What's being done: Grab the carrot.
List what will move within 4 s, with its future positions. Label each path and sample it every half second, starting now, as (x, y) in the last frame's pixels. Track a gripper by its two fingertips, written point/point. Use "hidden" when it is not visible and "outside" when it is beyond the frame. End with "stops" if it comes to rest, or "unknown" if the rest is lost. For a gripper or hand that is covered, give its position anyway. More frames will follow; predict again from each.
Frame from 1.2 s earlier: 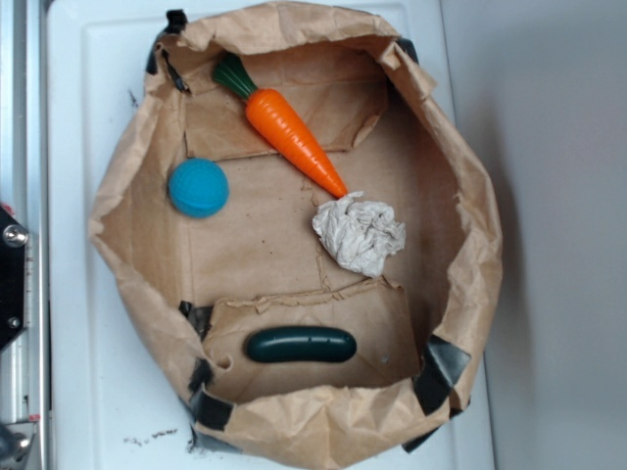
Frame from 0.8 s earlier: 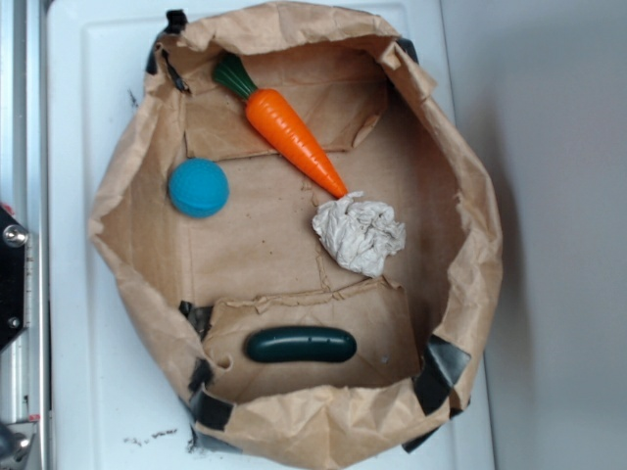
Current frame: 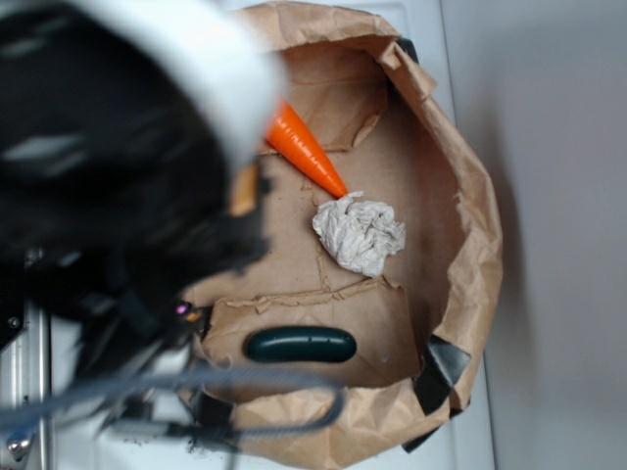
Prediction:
orange toy carrot: (281, 126) (281, 126) (281, 126) (281, 126) (281, 126) (281, 126) (281, 126) (270, 136) (259, 139)
robot's right gripper: (172, 204)/(155, 351) (256, 135)/(227, 245) (258, 133)/(229, 243) (261, 152)/(222, 245) (296, 142)/(256, 224) (331, 136)/(297, 215) (312, 153)/(288, 212) (301, 156)/(281, 207) (289, 146)/(272, 213)

